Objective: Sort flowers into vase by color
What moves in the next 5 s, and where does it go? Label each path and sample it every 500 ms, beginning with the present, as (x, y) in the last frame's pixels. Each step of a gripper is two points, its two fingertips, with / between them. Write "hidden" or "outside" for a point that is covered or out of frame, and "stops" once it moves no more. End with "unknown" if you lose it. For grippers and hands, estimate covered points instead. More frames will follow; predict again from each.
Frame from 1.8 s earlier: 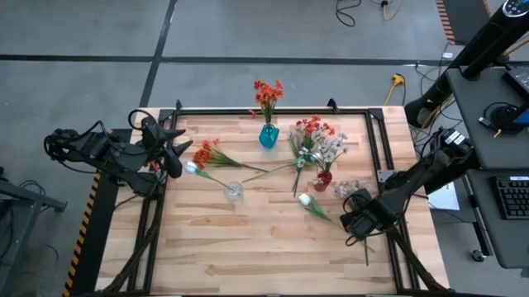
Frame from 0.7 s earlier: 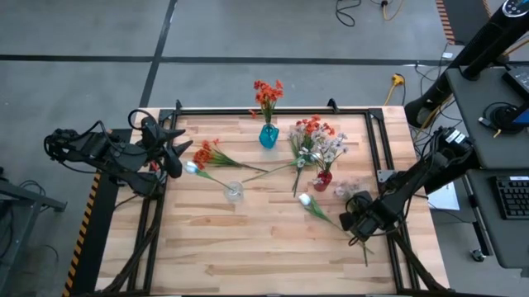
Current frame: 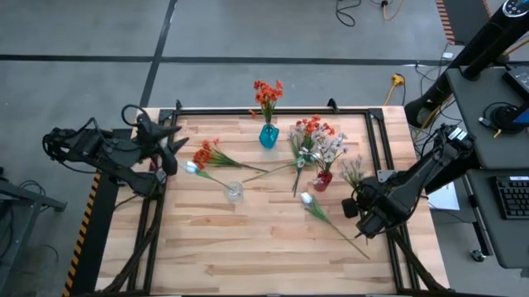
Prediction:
white flower bunch: (355, 191) (355, 184) (353, 183) (363, 170) (366, 165) (344, 175) (324, 185) (306, 193) (313, 180) (336, 154) (338, 151)
robot's left gripper: (183, 128)/(189, 138) (178, 114)/(184, 125) (181, 113)/(187, 124) (187, 119)/(194, 130) (193, 120)/(201, 131) (195, 124)/(202, 135) (197, 129)/(203, 141) (197, 134)/(202, 145) (196, 133)/(202, 144) (196, 133)/(202, 144) (193, 124)/(200, 135)
robot's right gripper: (360, 198)/(361, 198) (358, 194)/(359, 194) (350, 196)/(350, 196) (346, 182)/(347, 181) (347, 165)/(347, 165) (333, 184)/(334, 183) (309, 207)/(310, 206) (293, 191)/(293, 190) (315, 179)/(315, 178) (328, 160)/(328, 159) (331, 160)/(331, 159)

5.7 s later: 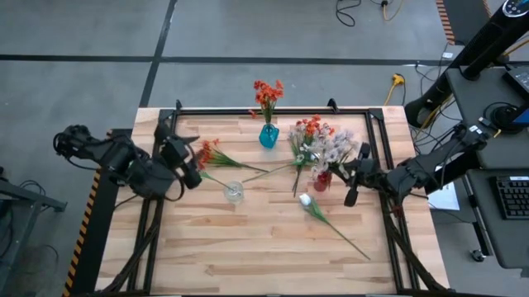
white flower bunch: (333, 154) (340, 155) (344, 153) (342, 154) (339, 156) (338, 156) (337, 155) (335, 157) (330, 157) stops

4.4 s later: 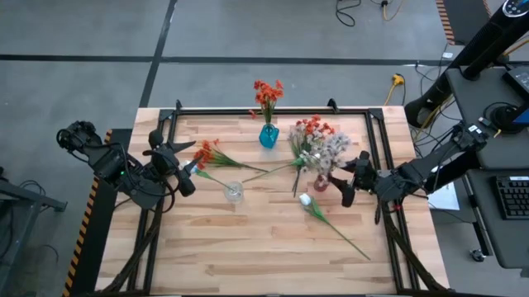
robot's right gripper: (326, 176)/(331, 164) (328, 175)/(333, 165) (331, 169)/(337, 159) (325, 169)/(330, 161) (329, 165)/(329, 165) (333, 166)/(333, 166) (334, 171)/(334, 171) (335, 173)/(335, 173) (335, 173)/(336, 172) (337, 173)/(343, 165) (342, 170)/(349, 162)

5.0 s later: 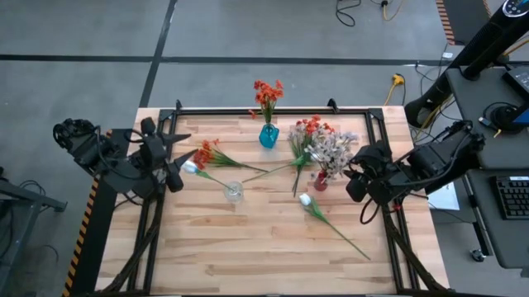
robot's left gripper: (192, 136)/(198, 149) (190, 115)/(195, 126) (199, 115)/(200, 123) (212, 112)/(212, 114) (205, 113)/(205, 113) (202, 127)/(202, 127) (201, 134)/(201, 134) (204, 149)/(204, 149) (215, 155)/(215, 155) (221, 151)/(221, 153) (221, 155)/(220, 164)
robot's right gripper: (342, 170)/(349, 162) (348, 167)/(355, 159) (350, 164)/(356, 156) (348, 166)/(355, 158) (350, 165)/(357, 156) (351, 164)/(357, 155) stops

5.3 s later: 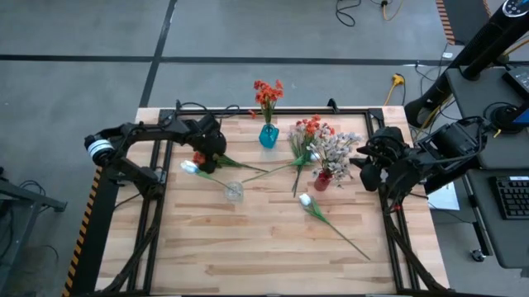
orange flower bunch: (221, 158) (221, 158) (217, 152) (213, 146) (202, 121) (189, 96) (195, 91) (215, 100) (228, 105) (241, 111) (243, 113)
robot's left gripper: (223, 157)/(221, 167) (220, 157)/(219, 164) (220, 160)/(220, 161) (212, 148)/(212, 148) (199, 124)/(199, 124) (184, 94)/(184, 94) (195, 97)/(195, 97) (214, 104)/(214, 104) (236, 117)/(236, 117) (249, 120)/(249, 120) (252, 117)/(251, 121)
robot's right gripper: (350, 160)/(356, 152) (350, 160)/(356, 152) (350, 162)/(356, 153) (350, 161)/(355, 152) (342, 162)/(347, 151) (327, 163)/(330, 149) (304, 143)/(309, 129) (277, 133)/(282, 116) (259, 132)/(264, 112) (262, 127)/(266, 113) (262, 127)/(262, 126)

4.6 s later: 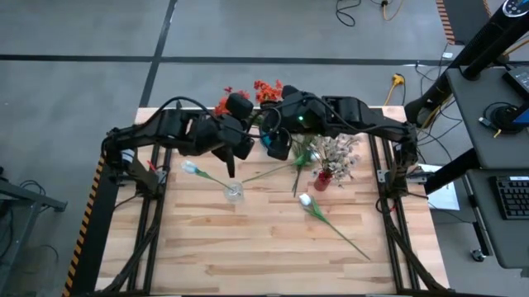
orange flower bunch: (244, 112) (242, 114) (237, 115) (244, 129) (261, 150) (275, 171) (269, 186) (265, 183) (265, 177) (265, 169) (265, 162)
robot's left gripper: (250, 121)/(250, 121) (252, 115)/(250, 122) (227, 124)/(226, 138) (203, 155)/(203, 165) (235, 194)/(235, 200) (253, 202)/(253, 207) (266, 187)/(268, 199) (269, 188)/(270, 196) (263, 184)/(263, 184) (254, 178)/(254, 178) (250, 170)/(250, 170)
robot's right gripper: (261, 129)/(264, 117) (262, 126)/(262, 125) (254, 122)/(254, 121) (252, 129)/(252, 128) (271, 152)/(271, 151) (279, 176)/(279, 175) (267, 188)/(267, 187) (251, 194)/(251, 193) (250, 180)/(251, 174) (251, 171)/(256, 156) (256, 172)/(263, 150)

